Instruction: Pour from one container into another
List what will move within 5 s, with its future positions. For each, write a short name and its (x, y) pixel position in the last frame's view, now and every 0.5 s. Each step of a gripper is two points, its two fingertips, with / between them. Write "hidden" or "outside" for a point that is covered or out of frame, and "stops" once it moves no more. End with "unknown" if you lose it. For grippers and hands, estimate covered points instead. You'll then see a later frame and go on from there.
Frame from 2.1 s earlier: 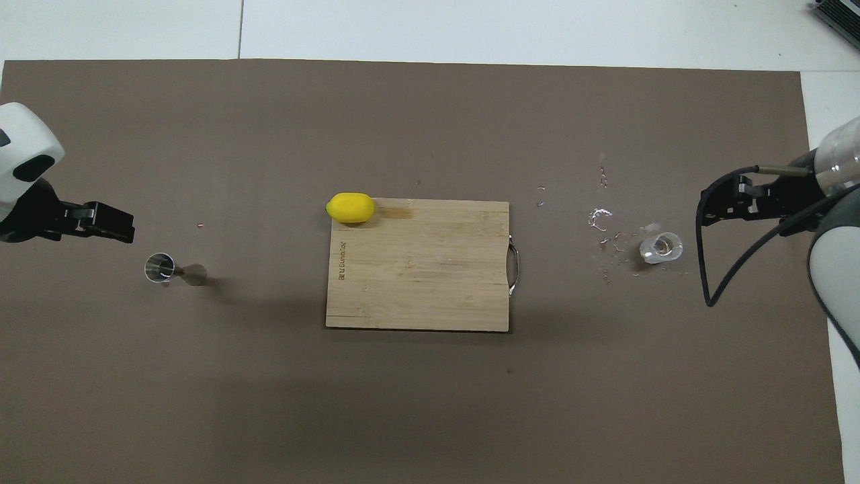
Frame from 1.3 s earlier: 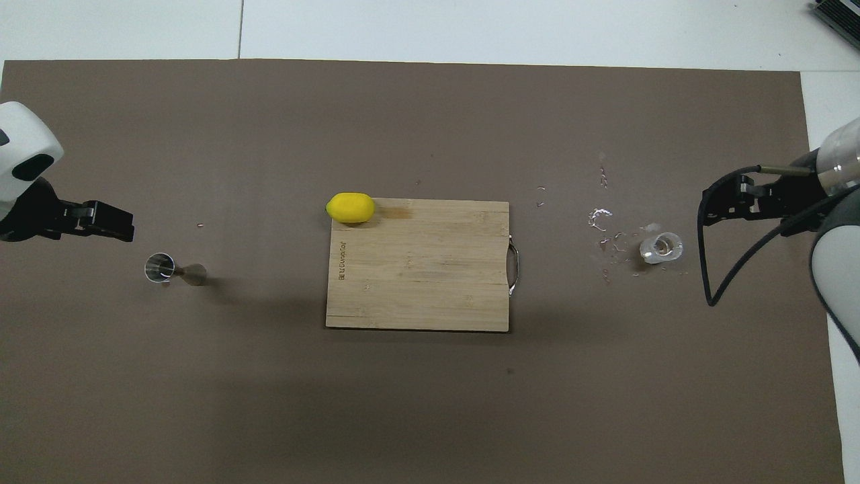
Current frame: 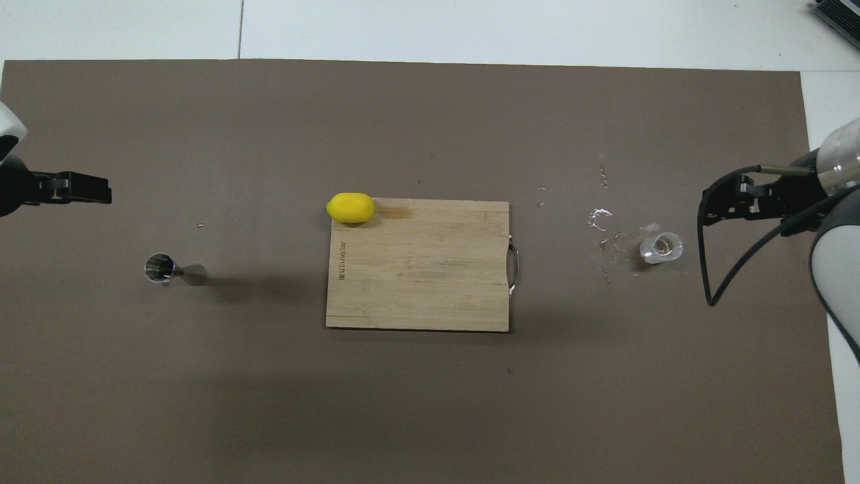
robot's left gripper: (104, 194)/(36, 196) (111, 185)/(47, 190) (100, 177)/(37, 185) (114, 224)/(53, 234) (82, 242)/(36, 239) (85, 256)/(64, 228) (124, 286)/(120, 241) (118, 301)/(114, 248) (138, 292)/(130, 242) (148, 294)/(142, 244) (163, 285)/(155, 234)

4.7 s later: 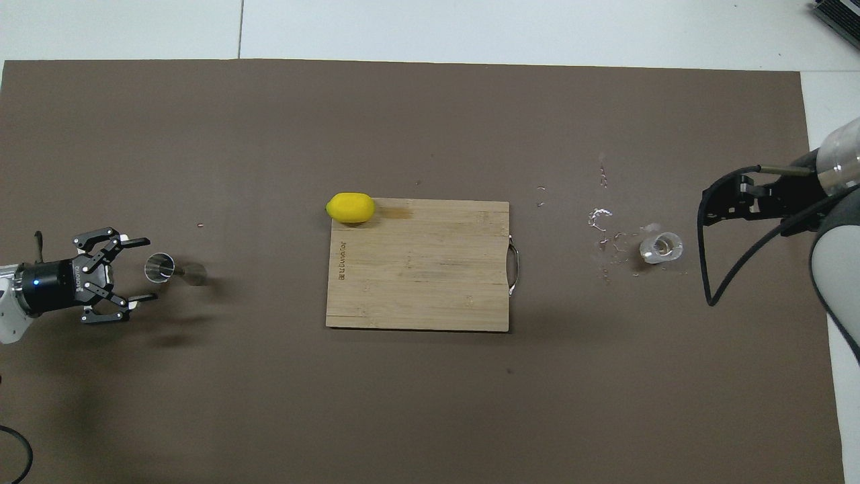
metal jigger: (161, 270) (161, 270) (161, 270) (161, 269) (170, 263) (218, 256) (306, 245) (392, 239) (434, 243) (438, 247) (439, 247)
robot's left gripper: (153, 293)/(146, 242) (163, 284)/(155, 234) (166, 284)/(159, 234) (170, 278)/(164, 240) (173, 271)/(169, 243) (217, 264)/(217, 234) (314, 256)/(314, 226) (412, 244)/(406, 215) (455, 252)/(445, 224) (454, 253)/(443, 226) (451, 265)/(431, 216)
robot's right gripper: (785, 227)/(711, 217) (785, 227)/(711, 217) (785, 227)/(711, 217) (785, 227)/(711, 217) (785, 227)/(711, 217) (785, 227)/(711, 217) (785, 227)/(711, 217) (785, 227)/(711, 217) (791, 222)/(718, 211) (769, 232)/(709, 198) (734, 237)/(706, 185)

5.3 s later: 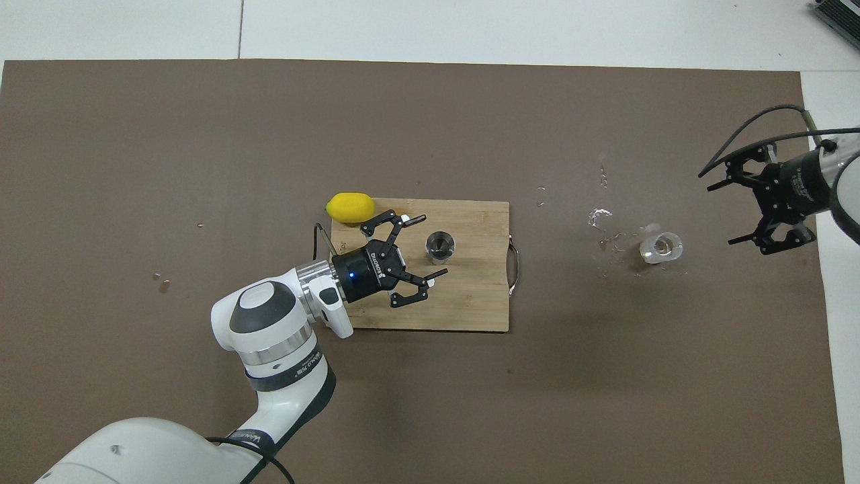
small clear glass: (661, 247) (661, 247) (661, 247) (661, 247) (661, 247) (662, 248) (661, 247) (644, 239) (600, 232) (538, 223) (502, 221)
robot's left gripper: (445, 265)/(425, 216) (404, 276)/(386, 227) (341, 279)/(328, 228) (261, 303)/(259, 250) (166, 309)/(166, 257) (86, 307)/(68, 267) (92, 296)/(47, 267) (89, 288)/(30, 280) (73, 275)/(3, 269) (103, 257)/(28, 248) (92, 240)/(16, 237)
robot's right gripper: (735, 238)/(715, 190) (717, 239)/(703, 195) (698, 254)/(685, 213) (679, 266)/(667, 226) (669, 271)/(656, 231) (661, 270)/(651, 233) (659, 262)/(652, 238) (639, 255)/(632, 230) (596, 248)/(592, 222) (529, 240)/(528, 213) (494, 238)/(493, 209)

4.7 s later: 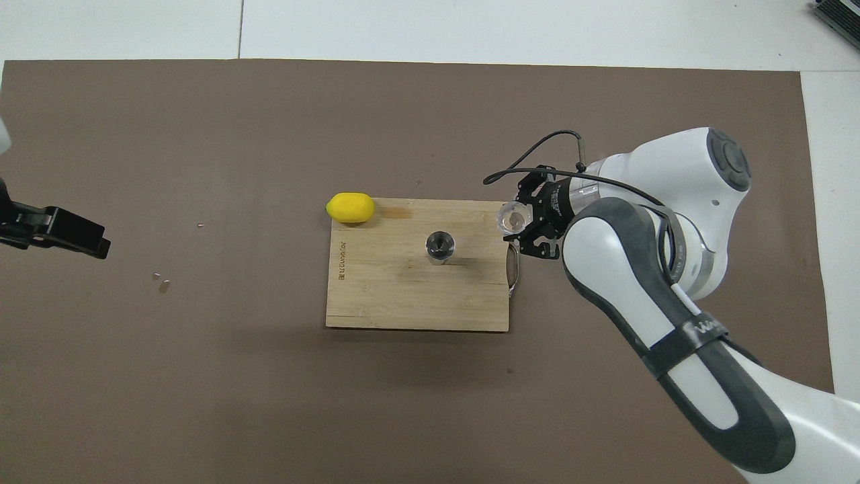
small clear glass: (515, 219) (490, 224) (471, 227) (466, 230) (461, 235) hidden hidden hidden (462, 237) (470, 233) (514, 227)
robot's left gripper: (99, 248)/(24, 240) (89, 237)/(11, 236) (87, 235)/(8, 235) (83, 233)/(4, 234) (68, 225)/outside (64, 224)/outside (98, 224)/(18, 226) (106, 223)/(26, 227) (106, 224)/(26, 228) (106, 224)/(26, 228) (133, 221)/(52, 233)
robot's right gripper: (509, 237)/(508, 209) (480, 239)/(478, 210) (478, 242)/(474, 213) (475, 242)/(469, 213) (476, 243)/(466, 216) (478, 242)/(466, 215) (478, 241)/(465, 215) (479, 241)/(465, 215) (474, 246)/(463, 219) (479, 245)/(471, 217) (509, 242)/(505, 215)

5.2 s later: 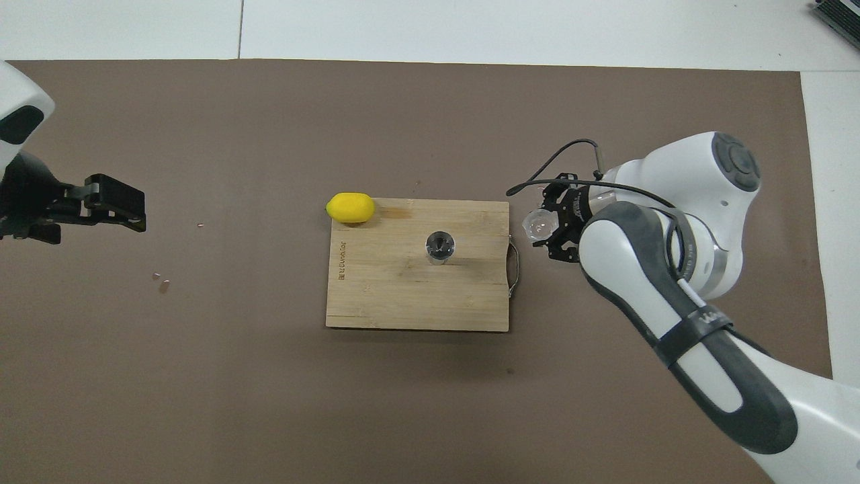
small clear glass: (542, 225) (610, 237) (631, 246) (638, 254) stops
robot's left gripper: (136, 221)/(56, 234) (99, 229)/(16, 226) (85, 233)/(1, 230) (81, 237)/outside (90, 238)/(8, 234) stops
robot's right gripper: (539, 243)/(537, 216) (604, 253)/(601, 228) (625, 259)/(621, 234) (633, 268)/(629, 240) (644, 275)/(638, 229) (669, 272)/(659, 223) (645, 279)/(614, 235) (662, 250)/(610, 224) (731, 221)/(664, 204) (765, 225)/(693, 215) (764, 227)/(692, 219)

